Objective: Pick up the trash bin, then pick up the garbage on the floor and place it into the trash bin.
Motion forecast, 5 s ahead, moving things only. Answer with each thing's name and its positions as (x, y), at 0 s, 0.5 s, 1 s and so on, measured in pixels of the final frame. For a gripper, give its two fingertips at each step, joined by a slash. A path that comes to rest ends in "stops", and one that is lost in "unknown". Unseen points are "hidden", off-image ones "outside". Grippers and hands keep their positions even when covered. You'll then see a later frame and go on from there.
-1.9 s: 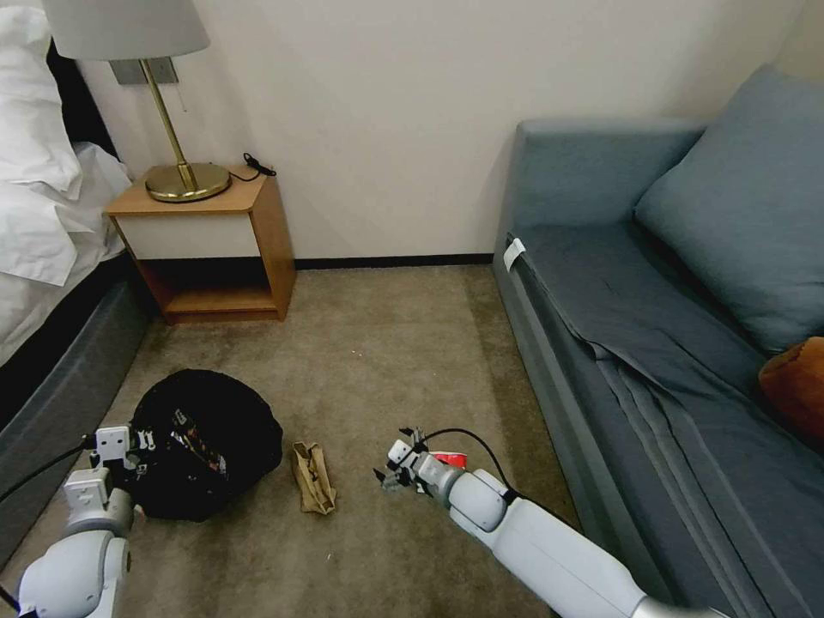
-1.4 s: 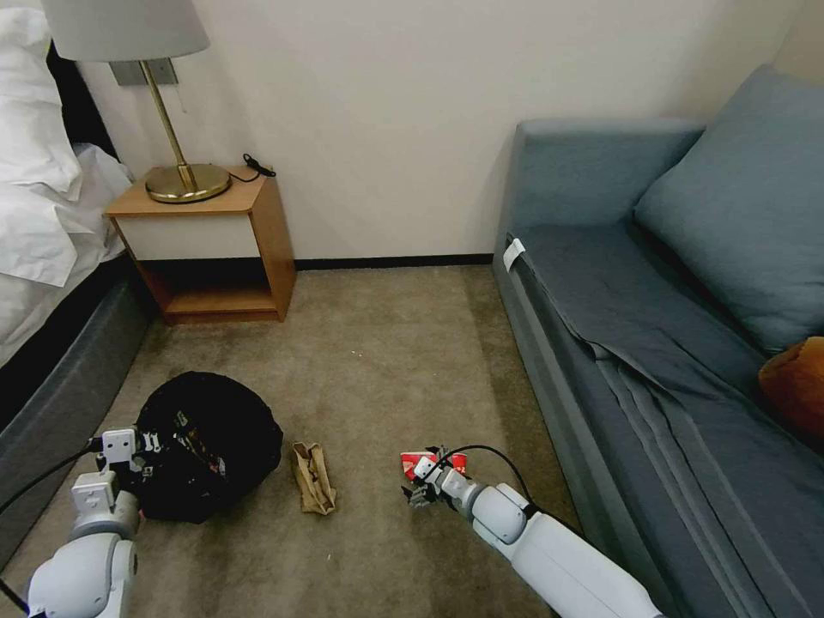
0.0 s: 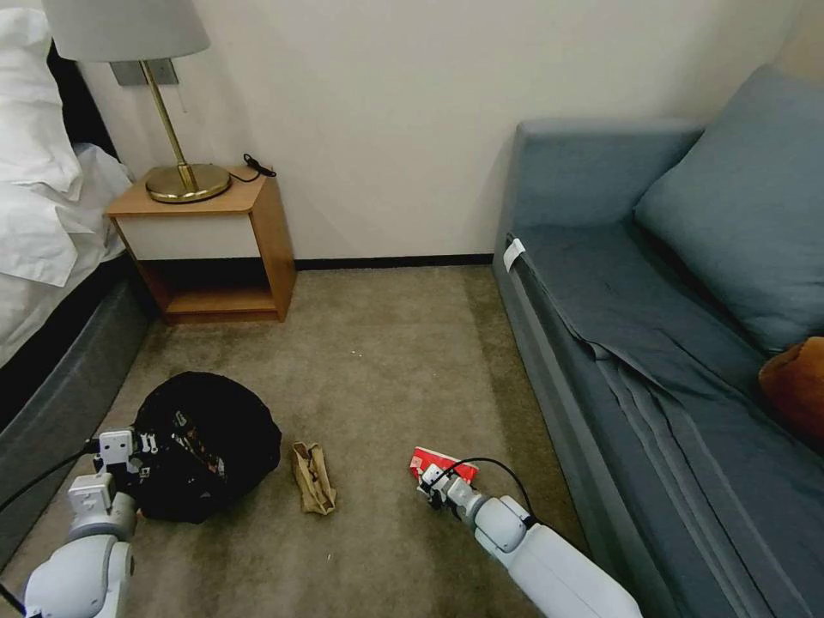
trash bin with black liner: (201, 447) (202, 447) (210, 444) (217, 437) (224, 432) (230, 434) (229, 434) (201, 431) (165, 420) (145, 414) (143, 410)
red and white packet: (443, 469) (419, 448) (330, 407) (252, 389) (230, 399) (235, 407) (223, 452) (193, 460) (158, 449) (140, 444) (139, 441)
robot's left gripper: (145, 423)/(149, 423) (149, 423)/(152, 423) (160, 419)/(163, 419) (160, 408)/(163, 407) (166, 405)/(169, 405) (172, 408)/(175, 408) (172, 407)/(175, 407) (139, 407)/(142, 407) (97, 394)/(101, 394) (65, 386)/(69, 385) (67, 383)/(70, 382)
robot's right gripper: (424, 475)/(424, 476) (406, 443)/(406, 443) (323, 382)/(323, 382) (227, 387)/(227, 387) (228, 402)/(228, 402) (225, 412)/(225, 412) (237, 404)/(211, 424) (291, 388)/(249, 418) (324, 412)/(287, 444) (350, 474)/(321, 510) (353, 474)/(329, 506)

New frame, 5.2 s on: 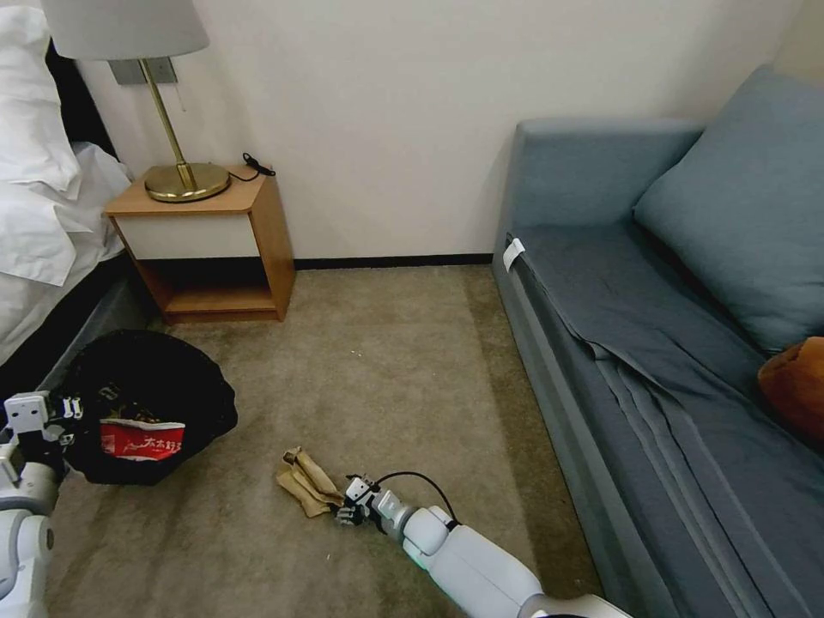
trash bin with black liner: (146, 408) (149, 407) (160, 412) (164, 415) (170, 416) (180, 414) (181, 414) (177, 418) (169, 435) (163, 442) (162, 443)
red and white packet: (142, 439) (144, 439) (156, 442) (160, 445) (166, 446) (176, 446) (187, 445) (198, 436) hidden hidden hidden
crumpled brown paper bag: (308, 483) (309, 470) (304, 447) (270, 387) (240, 363) (216, 393) (209, 406) (206, 405) (195, 423) (186, 432) (184, 433)
robot's left gripper: (69, 383)/(73, 383) (78, 383)/(82, 382) (88, 387)/(91, 386) (92, 392)/(96, 392) (100, 387)/(104, 387) (108, 387)/(111, 387) (121, 389)/(124, 388) (108, 422)/(110, 421) (96, 432)/(109, 421) (26, 429)/(83, 404) (106, 392)/(172, 379)
robot's right gripper: (349, 479)/(331, 505) (336, 487)/(333, 491) (319, 470)/(319, 470) (298, 415)/(298, 415) (238, 387)/(237, 387) (215, 410)/(214, 411) (233, 405)/(209, 428) (287, 343)/(241, 372) (287, 353)/(241, 383) (310, 346)/(263, 369) (366, 339)/(321, 348)

